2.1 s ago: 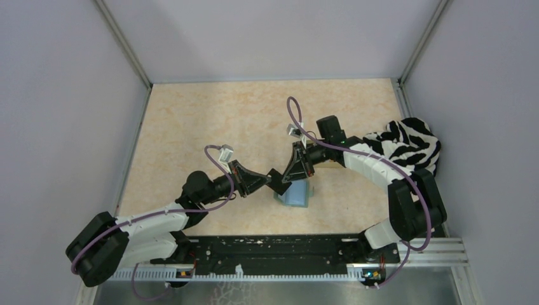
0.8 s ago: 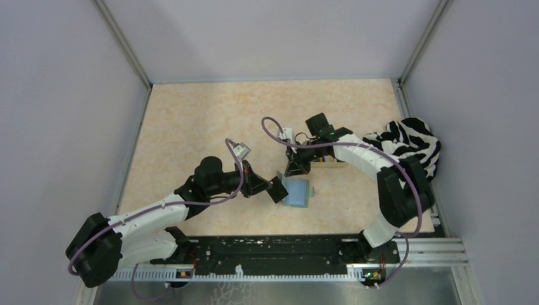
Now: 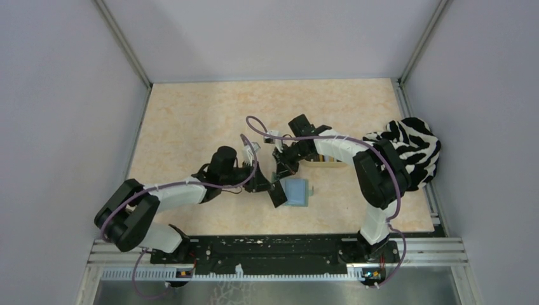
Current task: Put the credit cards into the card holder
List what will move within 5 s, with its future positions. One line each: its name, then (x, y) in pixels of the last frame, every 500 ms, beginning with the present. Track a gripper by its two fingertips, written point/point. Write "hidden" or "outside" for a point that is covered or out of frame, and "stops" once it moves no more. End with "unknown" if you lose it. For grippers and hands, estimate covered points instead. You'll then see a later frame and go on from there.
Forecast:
blue-green card holder: (294, 192) (292, 192) (292, 192) (287, 192) (285, 192) stops
robot's right gripper: (276, 179)/(276, 179) (279, 178)/(279, 178) (279, 182)/(279, 182) (280, 183)/(280, 183) (280, 183)/(280, 183) (283, 172)/(283, 172) (306, 191)/(305, 190) (309, 189)/(308, 188) (308, 189)/(308, 187) (304, 187)/(304, 185) (303, 186)/(302, 184)

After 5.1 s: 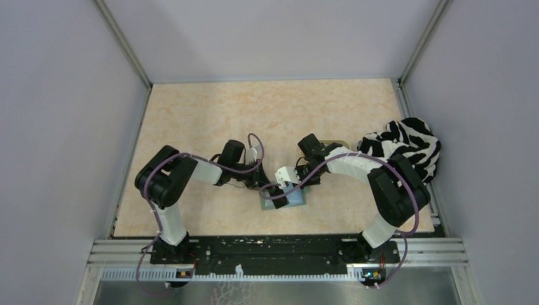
robot's right gripper: (302, 186)/(302, 184) (301, 185)/(301, 184) (301, 185)/(301, 184) (301, 185)/(301, 184) (301, 185)/(301, 184) (301, 185)/(300, 183) (301, 184)/(300, 180) (294, 187)/(293, 184) (271, 202)/(271, 201) (271, 198)/(270, 198) (273, 194)/(273, 194)

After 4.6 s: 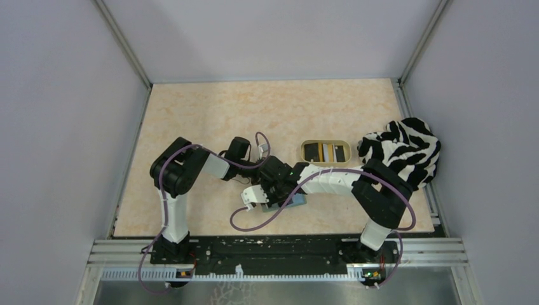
robot's left gripper: (279, 189)/(279, 188) (279, 189)/(280, 188) (279, 188)/(280, 187) (279, 187)/(281, 186) (276, 184)/(278, 183) (271, 175)/(272, 175) (246, 172)/(255, 176) (246, 187)/(254, 183) (253, 191)/(262, 183) (260, 192)/(270, 184) (265, 195)/(273, 190)
robot's right gripper: (271, 197)/(271, 197) (273, 194)/(273, 193) (277, 193)/(277, 192) (283, 190)/(283, 190) (284, 191)/(283, 190) (284, 174)/(284, 173) (295, 153)/(297, 146) (294, 181)/(299, 164) (288, 179)/(294, 173) (292, 177)/(296, 174) (293, 182)/(297, 179)

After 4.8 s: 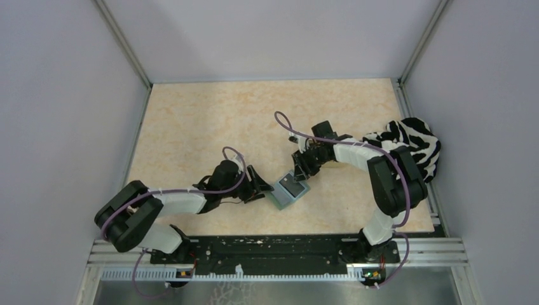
black credit card: (291, 185) (291, 185) (291, 185) (289, 185) (288, 185) (286, 185) (285, 185) (281, 187) (279, 189) stops
robot's left gripper: (264, 195)/(273, 188) (268, 194)/(272, 191) (270, 190)/(271, 190) (270, 187)/(271, 187) (272, 185)/(272, 185) (272, 183)/(273, 183) (272, 183)/(273, 183) (273, 184)/(273, 183) (273, 184)/(274, 184) (265, 181)/(270, 179) (260, 181)/(267, 180)
robot's right gripper: (294, 181)/(297, 178) (293, 182)/(297, 179) (293, 183)/(297, 180) (292, 183)/(296, 180) (290, 181)/(294, 179) (289, 182)/(292, 179) (288, 183)/(292, 180) (288, 182)/(291, 180) (293, 180)/(297, 177) (296, 171)/(299, 166) (283, 192)/(283, 191)

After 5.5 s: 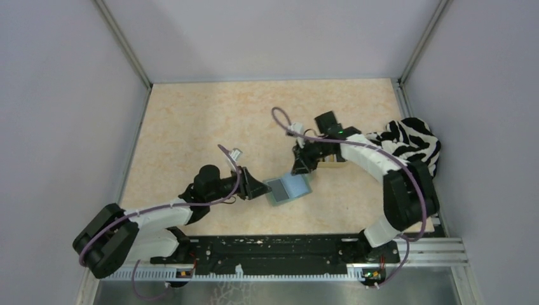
robot's left gripper: (267, 187)/(271, 188) (246, 155)/(261, 163) (246, 133)/(265, 145) (232, 139)/(252, 150) stops
robot's right gripper: (292, 173)/(293, 171) (307, 138)/(316, 131) (308, 145)/(318, 143) (311, 147)/(320, 147) (310, 148)/(318, 149) (310, 147)/(315, 149) (307, 147)/(311, 148) (307, 149)/(311, 151) (305, 153)/(310, 155) stops

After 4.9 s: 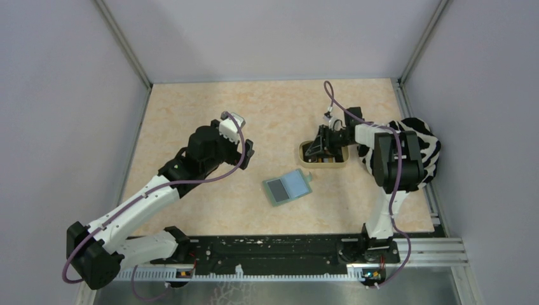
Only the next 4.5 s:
black credit card: (312, 152) (314, 152) (317, 152) (322, 148) (328, 142) (331, 137) (325, 135) (313, 138) (297, 148) (288, 156)
robot's left gripper: (231, 138)/(252, 150) (231, 138)/(252, 150) (231, 138)/(252, 150) (231, 138)/(252, 151) (232, 138)/(253, 151) (233, 139)/(254, 152) (242, 143)/(261, 154) (257, 166)/(269, 170) (273, 171)/(278, 171) (285, 164)/(287, 164)
robot's right gripper: (306, 154)/(311, 157) (311, 152)/(315, 154) (318, 150)/(320, 151) (322, 150)/(322, 150) (332, 146)/(332, 146) (333, 135)/(333, 135) (329, 134)/(329, 134) (312, 138)/(312, 138) (296, 148)/(296, 148) (290, 155)/(290, 155)

